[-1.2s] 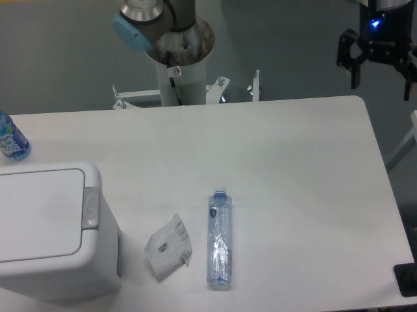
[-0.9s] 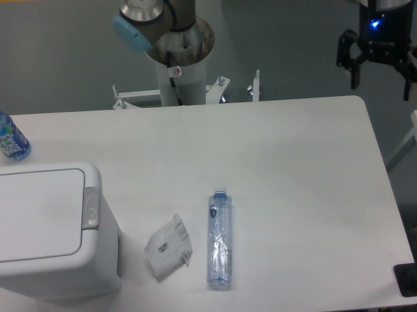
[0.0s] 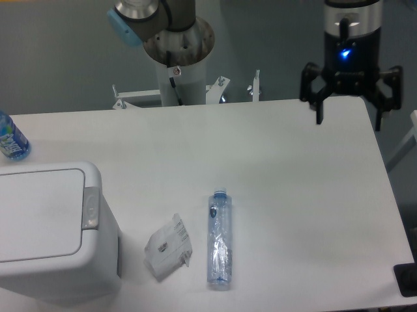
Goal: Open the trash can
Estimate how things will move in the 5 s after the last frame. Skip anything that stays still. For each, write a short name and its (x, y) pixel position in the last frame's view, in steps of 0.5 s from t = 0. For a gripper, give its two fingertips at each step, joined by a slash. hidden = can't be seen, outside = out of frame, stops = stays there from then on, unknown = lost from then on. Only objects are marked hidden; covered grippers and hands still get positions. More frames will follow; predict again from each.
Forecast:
white trash can lid: (40, 215) (40, 215) (40, 215) (40, 215) (40, 215) (40, 215) (40, 215) (40, 215) (40, 215) (27, 204) hidden
gripper: (380, 126)/(325, 121) (335, 143)/(279, 144) (246, 178)/(191, 177) (183, 203)/(128, 196) (169, 211)/(116, 206) (161, 217)/(109, 211) (153, 217)/(102, 211) (149, 217)/(98, 210) stops

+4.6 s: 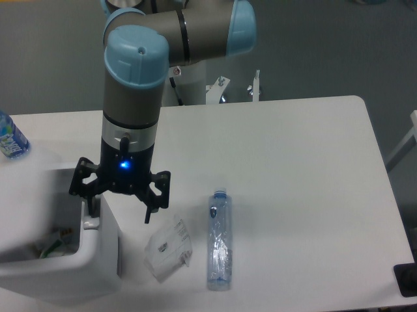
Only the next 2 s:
gripper: (149, 218)/(98, 211) (149, 218)/(98, 211) (179, 221)/(122, 215) (276, 195)/(218, 196) (327, 170)/(273, 166)

